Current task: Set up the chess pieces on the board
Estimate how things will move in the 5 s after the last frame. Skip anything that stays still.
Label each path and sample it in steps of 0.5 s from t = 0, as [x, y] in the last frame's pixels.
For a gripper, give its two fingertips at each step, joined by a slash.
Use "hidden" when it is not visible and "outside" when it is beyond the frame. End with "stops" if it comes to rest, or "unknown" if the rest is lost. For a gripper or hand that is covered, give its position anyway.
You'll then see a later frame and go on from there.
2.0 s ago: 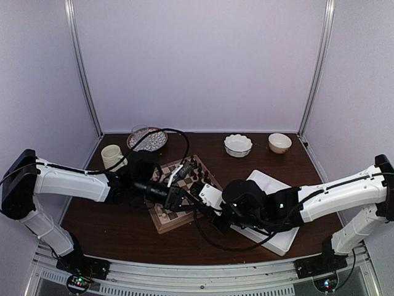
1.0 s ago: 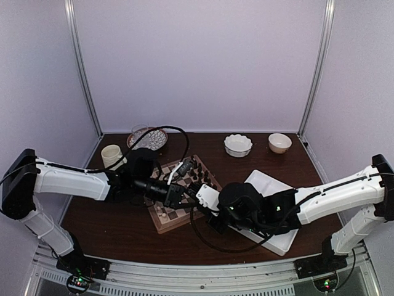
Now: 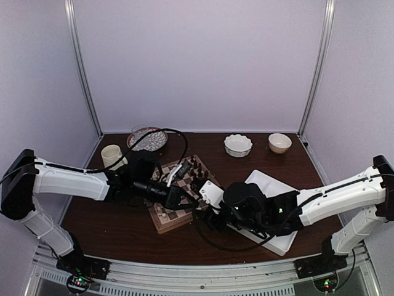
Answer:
white chess pawn: hidden hidden [198, 199] [198, 197] [199, 197] [200, 197] [200, 196] [200, 195] [195, 181] hidden hidden
robot's left gripper: [196, 204]/[198, 205] [194, 198]/[196, 199] [196, 194]/[197, 194] [197, 193]/[197, 193] [197, 193]/[197, 193] [197, 193]/[197, 193] [197, 193]/[197, 193] [196, 192]/[196, 193] [166, 174]/[174, 182] [131, 166]/[147, 173] [113, 165]/[131, 168]
robot's right gripper: [193, 211]/[204, 197] [195, 211]/[207, 200] [195, 206]/[204, 199] [196, 198]/[202, 195] [195, 201]/[197, 199] [197, 201]/[198, 200] [199, 199]/[200, 198] [200, 197]/[201, 197] [199, 184]/[201, 184] [194, 204]/[195, 203] [181, 213]/[182, 212]

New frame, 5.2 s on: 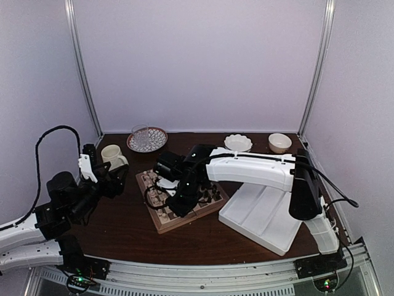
robot's left gripper: [110, 164]/[128, 166] [108, 163]/[126, 165] [108, 163]/[126, 165] [109, 163]/[126, 165] [110, 164]/[128, 166] [111, 164]/[129, 167] [112, 164]/[129, 167] [112, 165]/[130, 168] [112, 164]/[130, 168] [113, 165]/[131, 168] [116, 164]/[137, 172]
robot's right gripper: [179, 214]/[180, 213] [175, 214]/[176, 213] [173, 215]/[174, 213] [174, 214]/[175, 213] [174, 213]/[176, 212] [175, 214]/[176, 213] [175, 213]/[177, 212] [174, 214]/[177, 211] [173, 213]/[175, 210] [170, 214]/[178, 207] [211, 162]/[228, 151]

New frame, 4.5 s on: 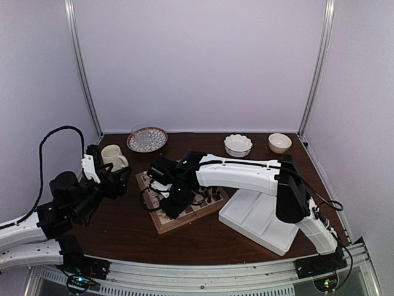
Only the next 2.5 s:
robot's left gripper: [113, 165]/[130, 168] [117, 164]/[138, 173] [126, 164]/[147, 176] [109, 163]/[132, 174] [91, 169]/[114, 175] [95, 175]/[114, 178]
robot's right gripper: [170, 214]/[178, 207] [218, 158]/[236, 148] [274, 167]/[300, 156] [300, 167]/[323, 167] [293, 159]/[315, 159] [294, 160]/[316, 160]

